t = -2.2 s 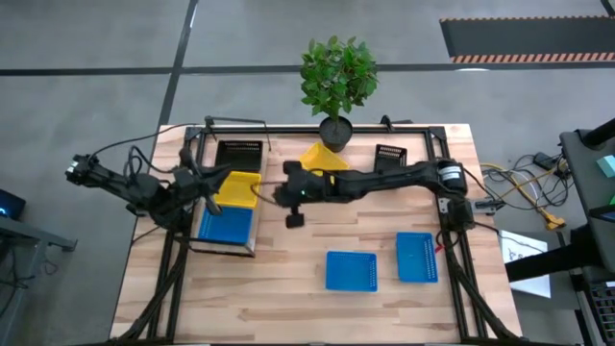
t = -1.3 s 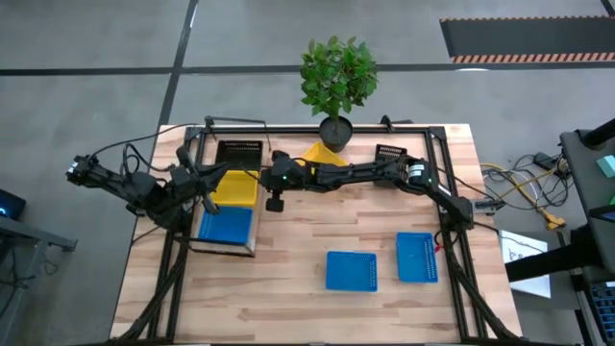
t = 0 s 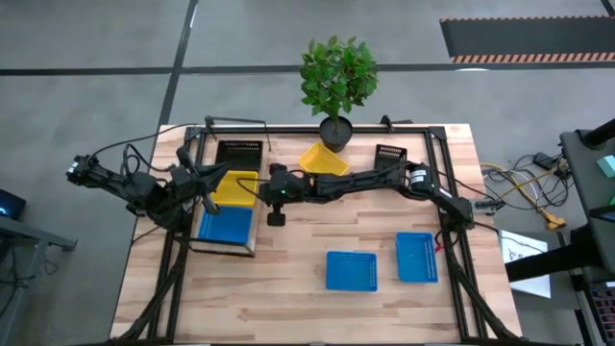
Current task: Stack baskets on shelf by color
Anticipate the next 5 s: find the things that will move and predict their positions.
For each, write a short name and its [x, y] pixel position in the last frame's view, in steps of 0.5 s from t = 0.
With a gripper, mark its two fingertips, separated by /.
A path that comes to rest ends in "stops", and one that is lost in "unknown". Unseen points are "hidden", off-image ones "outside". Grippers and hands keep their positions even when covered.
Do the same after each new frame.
blue plastic basket: [351, 271] [351, 271] [351, 271] [351, 271] [351, 271] [351, 271] [351, 271] [351, 271] [351, 271] [354, 272] [328, 256]
robot's left gripper: [231, 166]/[232, 166] [232, 165]/[232, 166] [243, 172]/[243, 173] [283, 200]/[283, 200] [317, 239]/[317, 239] [339, 268]/[339, 268] [350, 280]/[349, 281] [351, 285]/[349, 295] [350, 287]/[349, 295] [348, 288]/[348, 288] [332, 274]/[332, 274]
robot's right gripper: [258, 195]/[258, 195] [284, 202]/[284, 202] [328, 230]/[328, 230] [340, 218]/[340, 218] [355, 206]/[355, 206] [360, 205]/[360, 205] stops

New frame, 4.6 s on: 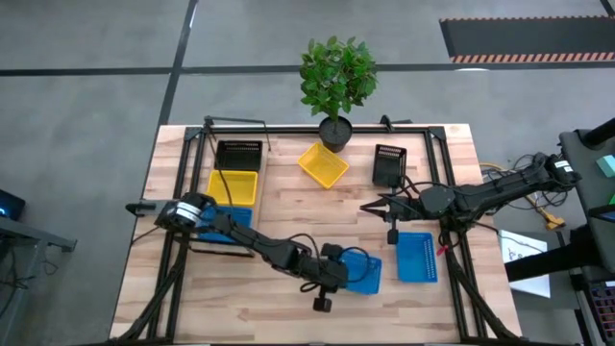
blue plastic basket: [355, 272] [322, 252] [289, 232] [245, 205] [228, 201] [226, 207] [227, 214] [228, 219] [227, 221] stops
robot's left gripper: [348, 288]/[348, 288] [325, 269]/[325, 269] [280, 249]/[280, 249] [230, 221]/[230, 221] [216, 216]/[216, 216] [216, 222]/[216, 222] [216, 231]/[216, 231] [218, 232]/[218, 232] [217, 233]/[217, 233] [219, 229]/[217, 237] [227, 222]/[226, 229]

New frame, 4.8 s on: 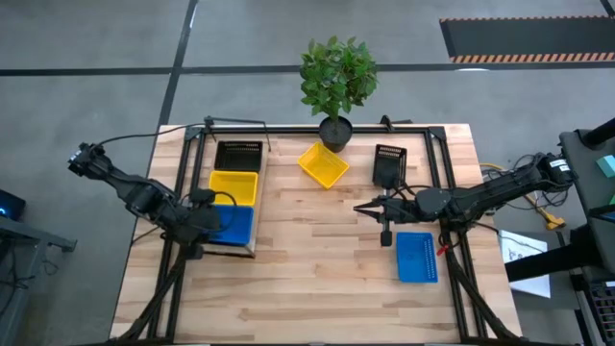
yellow plastic basket: [324, 164] [324, 164] [324, 164] [324, 164] [324, 164] [324, 164] [324, 164] [325, 164] [318, 168] [303, 173] [287, 170]
robot's left gripper: [223, 229]/[221, 237] [238, 215]/[237, 222] [257, 221]/[256, 228] [240, 187]/[243, 194] [231, 178]/[233, 185] [232, 179]/[235, 187] [232, 179]/[235, 187] [232, 179]/[235, 187] [232, 179]/[235, 187] [230, 175]/[233, 182] [226, 169]/[230, 176]
robot's right gripper: [353, 209]/[353, 209] [353, 209]/[353, 209] [342, 209]/[342, 209] [324, 197]/[324, 197] [319, 191]/[320, 186] [320, 186]/[323, 175] [320, 187]/[323, 177] [318, 189]/[321, 181] [318, 186]/[319, 186] [311, 189]/[311, 189] [298, 186]/[298, 186]

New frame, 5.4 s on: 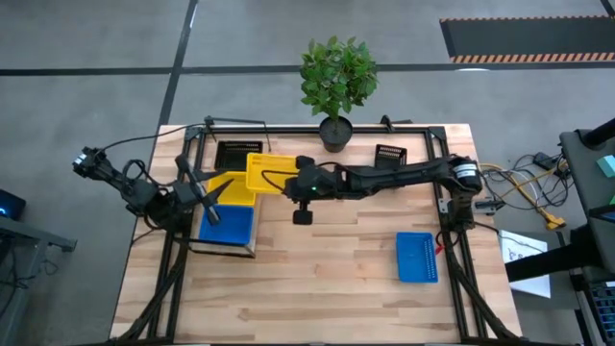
yellow plastic basket: [272, 174] [251, 178] [239, 174] [234, 176] [234, 178] [234, 183] stops
robot's right gripper: [283, 191]/[283, 191] [263, 194]/[263, 194] [251, 191]/[251, 191] [243, 193]/[243, 193] [244, 195]/[244, 193] [243, 198]/[244, 191] [260, 175]/[260, 174] [256, 165]/[256, 165] stops

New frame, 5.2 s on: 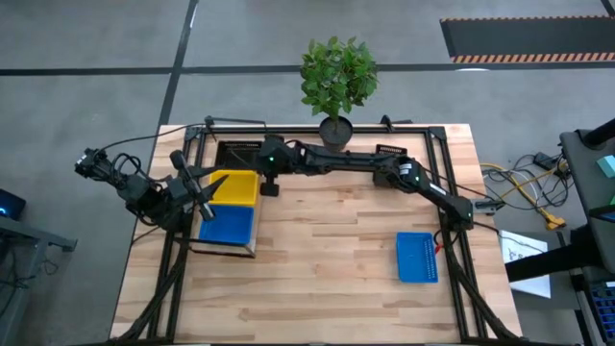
black plastic basket: [389, 166] [389, 166] [389, 166] [389, 166] [389, 166] [389, 166] [393, 169] [383, 182] [350, 183] [310, 181] [274, 174]
robot's right gripper: [255, 165]/[255, 165] [281, 182]/[281, 182] [328, 206]/[328, 206] [366, 180]/[366, 180] [372, 180]/[379, 174] [367, 181]/[376, 175] [373, 182]/[376, 181] [370, 194]/[371, 193] [344, 209]/[344, 208] [316, 209]/[316, 208] [289, 201]/[289, 200]

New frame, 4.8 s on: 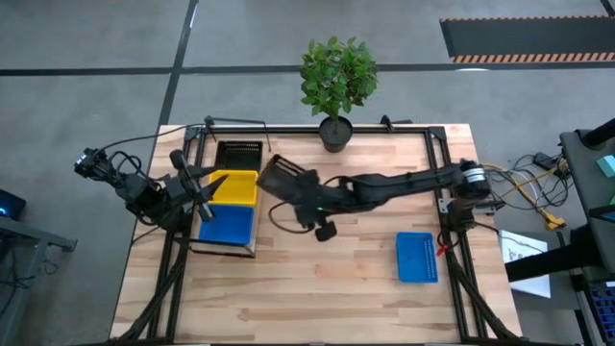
black plastic basket: [284, 180] [258, 165] [245, 153] [240, 148] [240, 147] [241, 149] [240, 147] [240, 149] [241, 155] stops
robot's right gripper: [299, 207]/[298, 206] [280, 185]/[279, 184] [265, 169]/[264, 169] [258, 166]/[257, 165] [259, 164]/[258, 163] [260, 165]/[258, 163] [258, 164]/[257, 161] [258, 164]/[256, 161] [258, 166]/[255, 160] [268, 160]/[267, 158] [266, 164]/[266, 164]

